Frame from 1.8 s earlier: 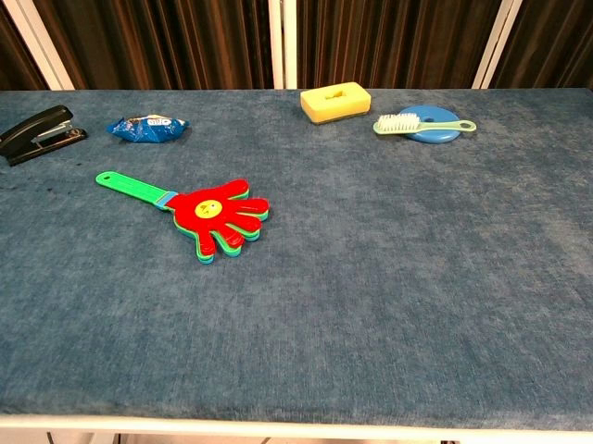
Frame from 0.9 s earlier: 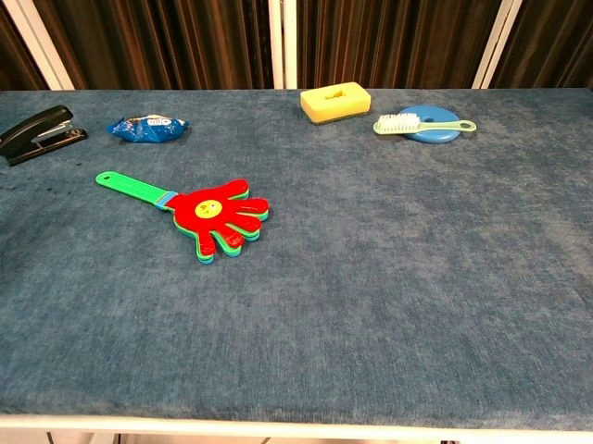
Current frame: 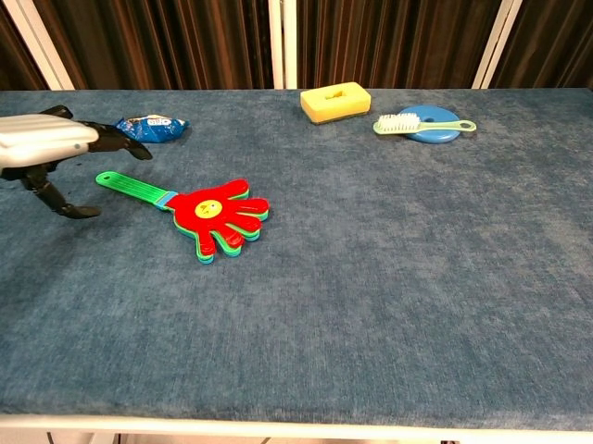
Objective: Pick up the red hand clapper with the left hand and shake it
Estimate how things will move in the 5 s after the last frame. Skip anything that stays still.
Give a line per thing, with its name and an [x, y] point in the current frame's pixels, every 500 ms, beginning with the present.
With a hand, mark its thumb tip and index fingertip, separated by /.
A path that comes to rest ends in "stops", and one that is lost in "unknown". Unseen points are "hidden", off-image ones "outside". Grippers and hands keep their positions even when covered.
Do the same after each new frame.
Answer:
red hand clapper with green handle: [197, 210] [197, 210] [197, 214] [200, 199] [189, 180] [163, 145] [132, 85] [111, 54] [126, 109] [93, 41] hidden
left five-fingered robot hand: [99, 212]/[151, 157] [129, 216]/[168, 181] [149, 222]/[174, 197] [157, 208]/[171, 186] [149, 187]/[157, 166] [137, 167]/[137, 129] [128, 142]/[114, 88] [118, 122]/[94, 83] [102, 135]/[95, 118] [87, 80]/[91, 86] [51, 13]/[51, 19]

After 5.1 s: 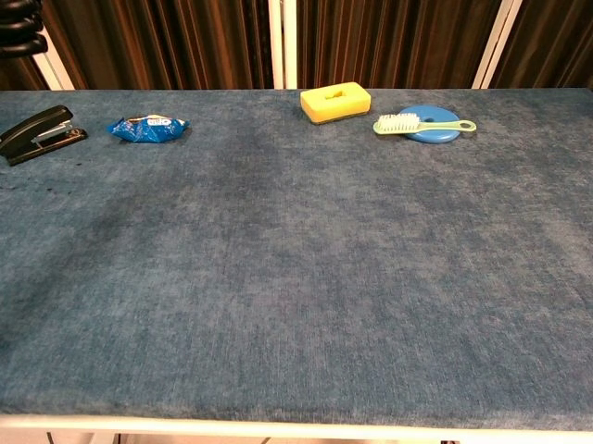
red hand clapper with green handle: hidden [123, 139] hidden [7, 7] [37, 52] [150, 187] [142, 72] [148, 97] [157, 137] [79, 68] [75, 16]
left five-fingered robot hand: [43, 0]/[41, 5] [78, 138]/[85, 120] [82, 60]/[94, 63] [72, 23]/[78, 19] [77, 51]/[90, 51] [97, 182]/[118, 168] [121, 116]/[131, 123] [115, 130]/[122, 127] [110, 154]/[115, 142] [86, 79]/[94, 75] [87, 43]/[97, 53]

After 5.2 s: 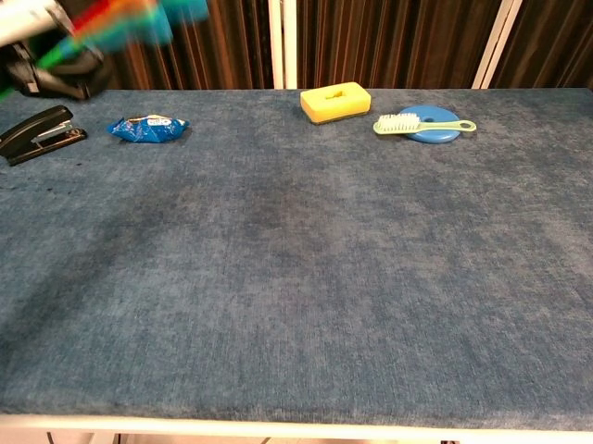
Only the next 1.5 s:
red hand clapper with green handle: [109, 24] [186, 176] [208, 187] [202, 191]
left five-fingered robot hand: [98, 59]/[107, 72] [138, 180]/[144, 162] [156, 192]/[161, 173] [149, 193]/[154, 175]

